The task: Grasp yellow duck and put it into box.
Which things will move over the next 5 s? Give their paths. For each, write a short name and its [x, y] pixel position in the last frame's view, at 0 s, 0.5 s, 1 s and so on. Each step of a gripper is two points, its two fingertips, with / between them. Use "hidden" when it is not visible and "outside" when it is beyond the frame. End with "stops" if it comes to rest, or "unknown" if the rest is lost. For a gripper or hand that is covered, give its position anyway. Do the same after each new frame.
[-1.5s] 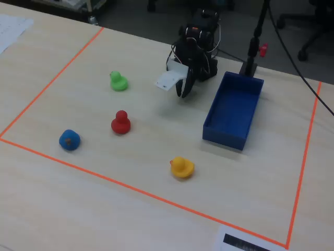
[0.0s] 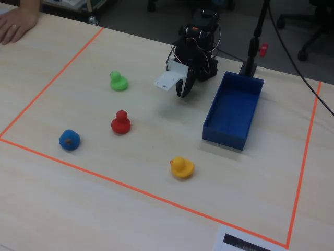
yellow rubber duck: [182, 167] [182, 167] [182, 167] [182, 167] [182, 167] [182, 167] [179, 152] [192, 93] [214, 73] [241, 81] [239, 92]
black robot gripper: [179, 96]/[183, 98] [179, 96]/[183, 98] [179, 96]/[183, 98] [178, 118]/[194, 122] [177, 139]/[205, 146] [171, 153]/[193, 161] [172, 144]/[180, 151] [187, 84]/[194, 91] [208, 66]/[215, 72] [235, 75]/[242, 80] [222, 80]/[236, 87]

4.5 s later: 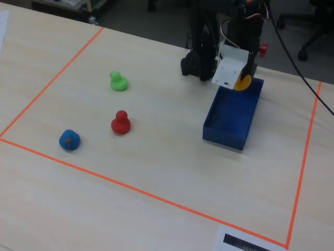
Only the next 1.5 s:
yellow rubber duck: [241, 81] [239, 92] stops
black robot gripper: [235, 75]/[242, 80] [222, 80]/[236, 87] [197, 89]/[205, 93] [176, 96]/[180, 97]

